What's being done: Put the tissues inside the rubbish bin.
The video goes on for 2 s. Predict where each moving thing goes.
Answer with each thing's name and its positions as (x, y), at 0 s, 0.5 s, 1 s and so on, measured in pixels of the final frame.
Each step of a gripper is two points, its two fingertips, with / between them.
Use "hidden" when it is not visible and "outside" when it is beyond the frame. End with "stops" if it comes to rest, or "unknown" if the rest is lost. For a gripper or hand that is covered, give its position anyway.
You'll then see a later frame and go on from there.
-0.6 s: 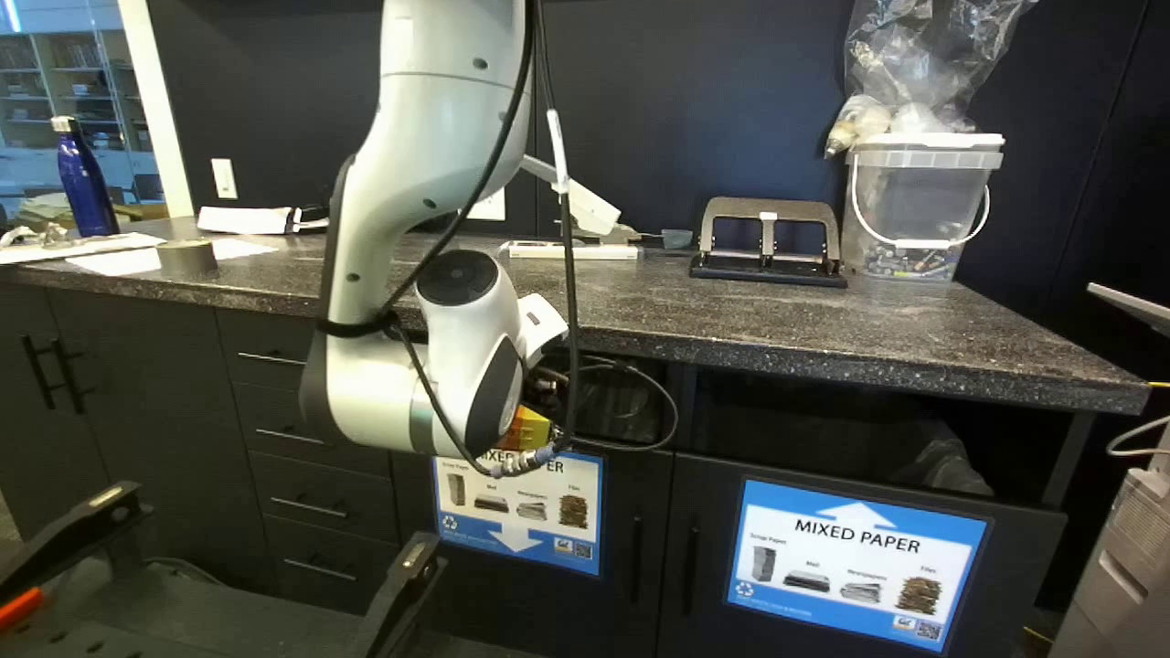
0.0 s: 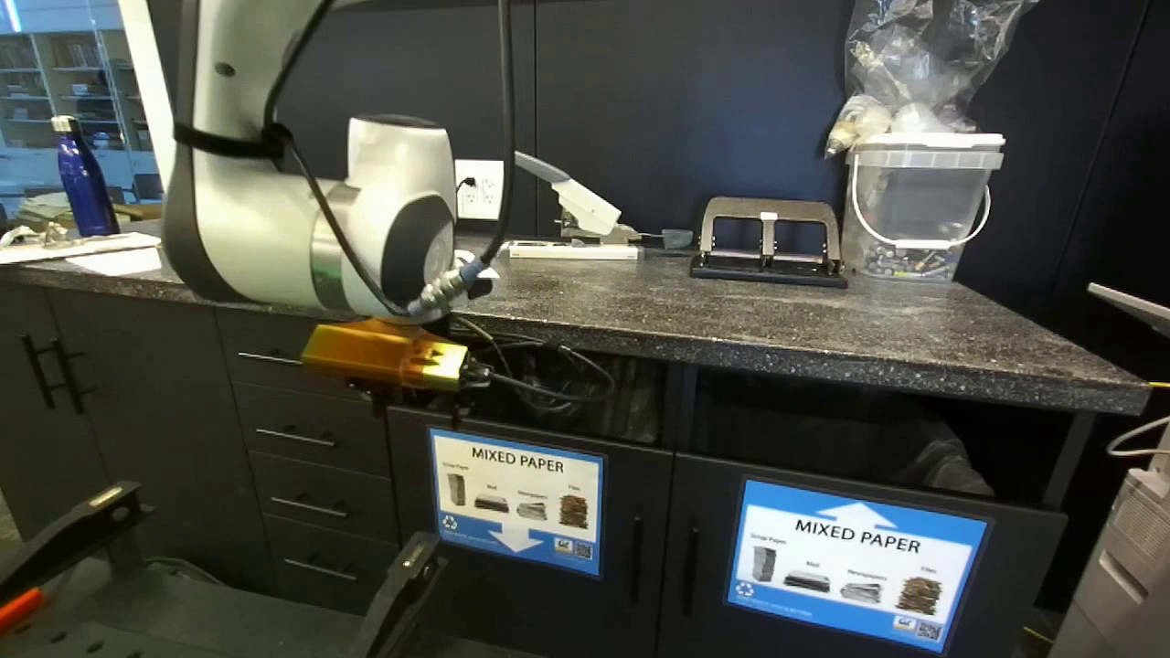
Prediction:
gripper: (456, 421)/(386, 412) (332, 403)/(250, 381) (279, 302)/(191, 272) (313, 178)/(216, 159) (328, 9)/(219, 9)

